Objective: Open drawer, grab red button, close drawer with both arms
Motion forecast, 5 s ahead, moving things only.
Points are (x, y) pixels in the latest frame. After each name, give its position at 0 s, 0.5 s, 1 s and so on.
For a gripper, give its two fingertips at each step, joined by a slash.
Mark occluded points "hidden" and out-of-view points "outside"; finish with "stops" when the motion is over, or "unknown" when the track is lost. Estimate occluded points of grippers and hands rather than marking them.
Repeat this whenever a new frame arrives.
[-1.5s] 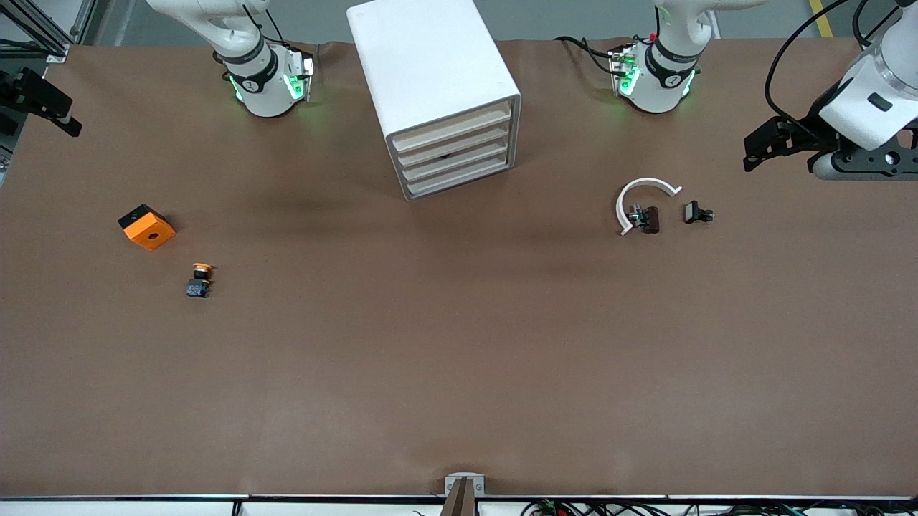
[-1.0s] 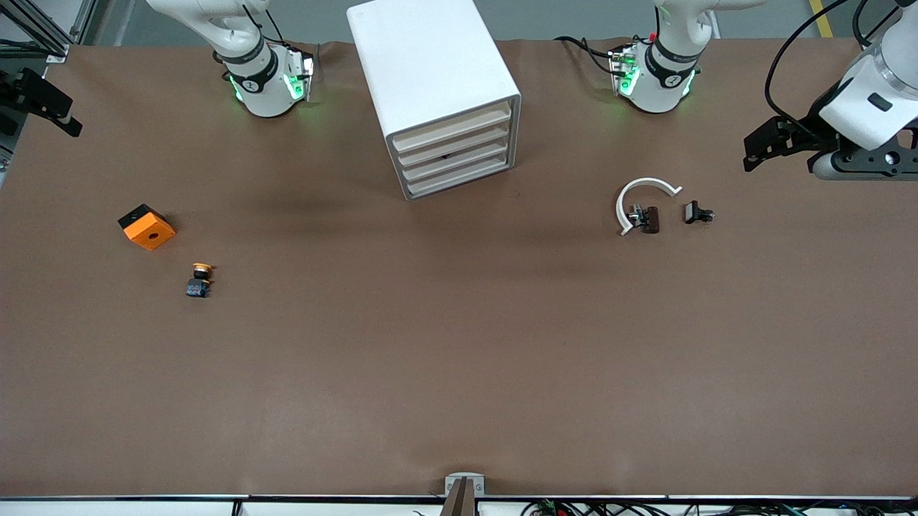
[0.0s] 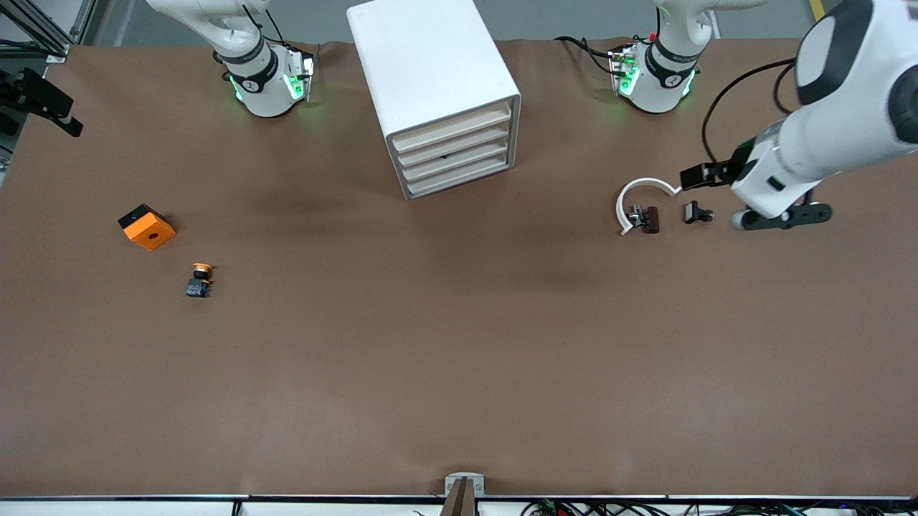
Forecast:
robot's left gripper: (684, 186)/(733, 180) (618, 208)/(661, 191) (585, 230)/(619, 200) (554, 241)/(578, 204) (535, 229)/(549, 191) (520, 193)/(528, 160) (507, 177)/(509, 147) (503, 156)/(505, 133) (493, 146)/(495, 125) (490, 134)/(490, 123) (491, 132)/(491, 128)
robot's right gripper: (18, 131)/(78, 132) (18, 131)/(78, 132) (18, 131)/(78, 132) (18, 131)/(79, 132) (19, 129)/(78, 131) (18, 128)/(77, 131) (15, 127)/(75, 130) (12, 127)/(73, 130) (15, 131)/(74, 134) (25, 150)/(83, 153) (46, 184)/(102, 187)

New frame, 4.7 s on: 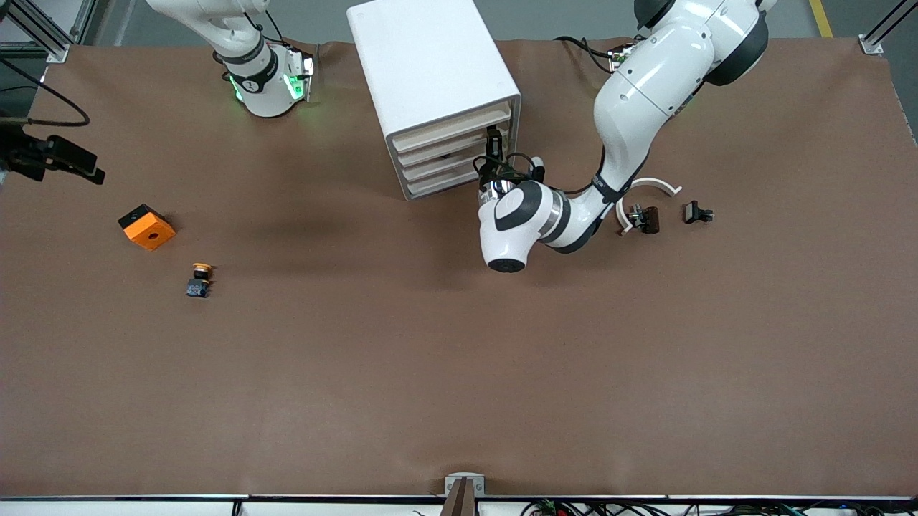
white drawer: (439, 110) (444, 119) (448, 128) (453, 137) (459, 150) (468, 168) stops
red push button with black body: hidden hidden hidden (462, 140) (469, 150) (478, 166) stops
robot's left gripper: (490, 133)/(490, 124) (492, 134)/(492, 130) (496, 144)/(496, 140) (505, 159)/(505, 155) (510, 169)/(509, 165) (520, 189)/(519, 185) (524, 196)/(523, 191) (528, 209)/(526, 187) (528, 213)/(527, 185) (537, 220)/(544, 188) (548, 239)/(566, 205)
robot's right gripper: (44, 175)/(100, 178) (52, 190)/(107, 193) (69, 205)/(121, 209) (115, 197)/(165, 209) (214, 183)/(260, 199) (326, 170)/(369, 189) (409, 169)/(448, 188) (447, 159)/(484, 178) (458, 168)/(493, 186) (458, 174)/(492, 192) (468, 181)/(484, 190)

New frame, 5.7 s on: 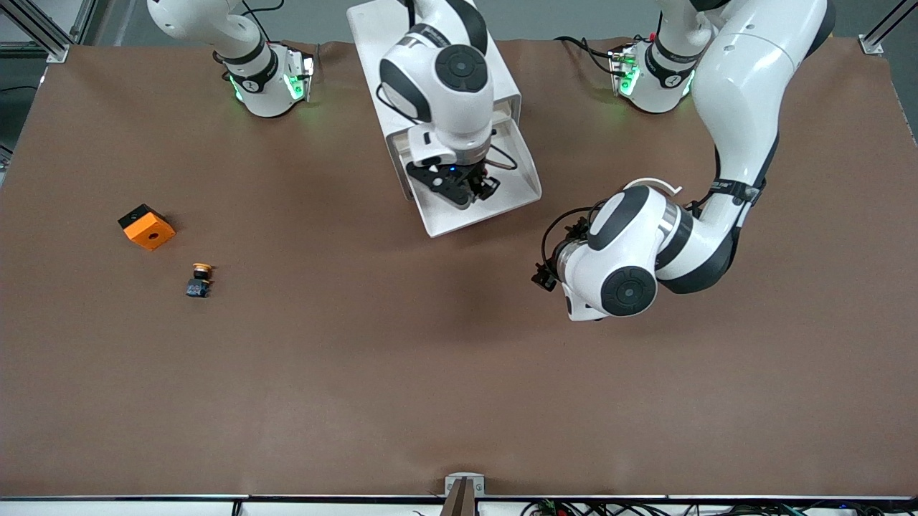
white drawer: (469, 175) (469, 175) (469, 175) (469, 175) (469, 175) (469, 175) (469, 175) (468, 173) (462, 163) (454, 144) (449, 135)
red push button with black body: (470, 183) (397, 216) (324, 248) (251, 281) (247, 286) (241, 283) (235, 280) stops
robot's left gripper: (541, 265)/(568, 231) (551, 269)/(580, 236) (548, 266)/(579, 234) (535, 275)/(569, 247) (514, 280)/(548, 257) (502, 262)/(536, 242) (489, 252)/(524, 234) (475, 237)/(511, 222) (463, 223)/(499, 209) (449, 204)/(483, 188) (442, 192)/(475, 175)
robot's right gripper: (456, 189)/(472, 199) (351, 231)/(370, 239) (270, 277)/(288, 282) (238, 293)/(255, 297) (242, 294)/(258, 297) (229, 292)/(245, 295) (227, 289)/(242, 291) (229, 288)/(244, 290) (225, 287)/(240, 290) (221, 287)/(238, 289) (210, 286)/(245, 291)

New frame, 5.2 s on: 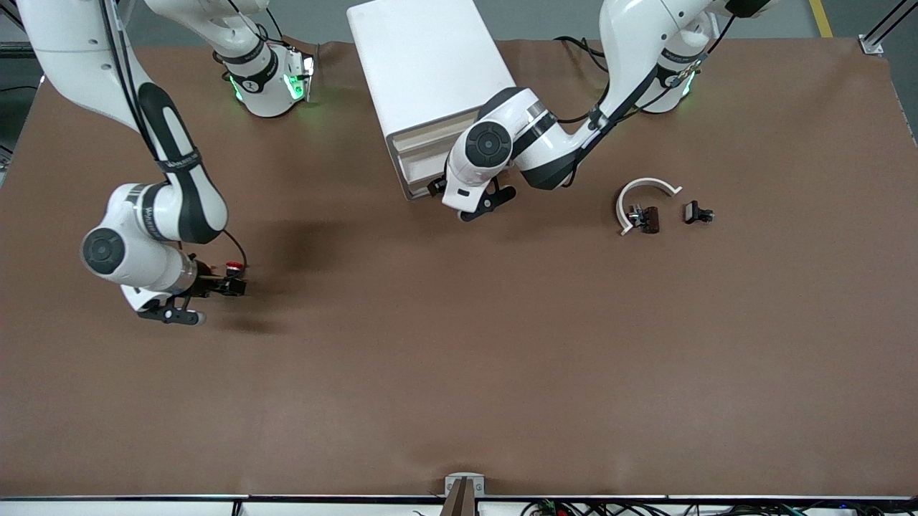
white drawer: (448, 130) (444, 122) (440, 113) stops
robot's left gripper: (440, 188)/(473, 171) (434, 181)/(466, 161) (433, 175)/(463, 153) (434, 175)/(463, 153) (432, 179)/(461, 156) (480, 234)/(510, 207) (528, 248)/(560, 219) (560, 233)/(598, 207) (607, 197)/(653, 177) (678, 156)/(731, 145) (721, 136)/(773, 135)
robot's right gripper: (203, 285)/(240, 290) (148, 271)/(192, 274) (63, 230)/(120, 231) (19, 215)/(82, 217) (12, 212)/(76, 213) (1, 177)/(63, 179) (6, 155)/(65, 159) (6, 130)/(65, 134) (7, 131)/(66, 135) outside/(54, 140) outside/(52, 144)

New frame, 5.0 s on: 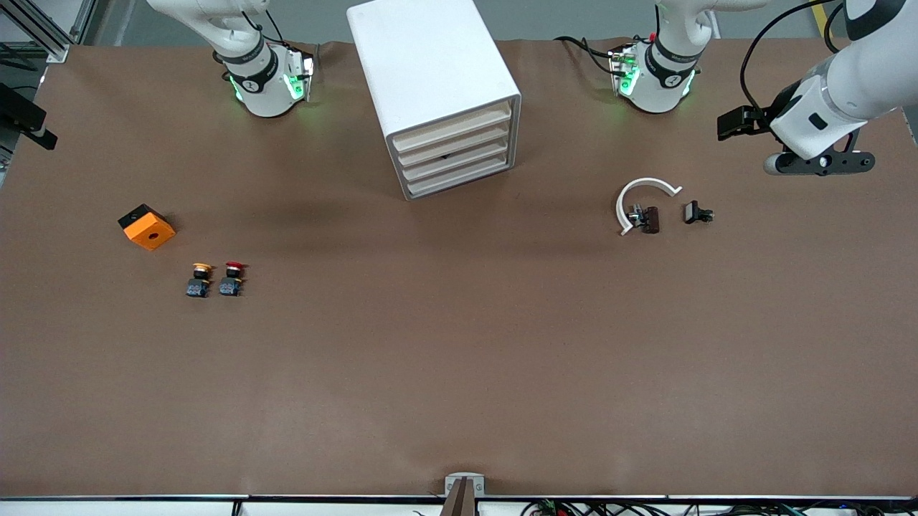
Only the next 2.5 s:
robot's left gripper: (721, 136)/(774, 135) (721, 140)/(772, 141) (745, 135)/(800, 136) (759, 142)/(817, 144) stops

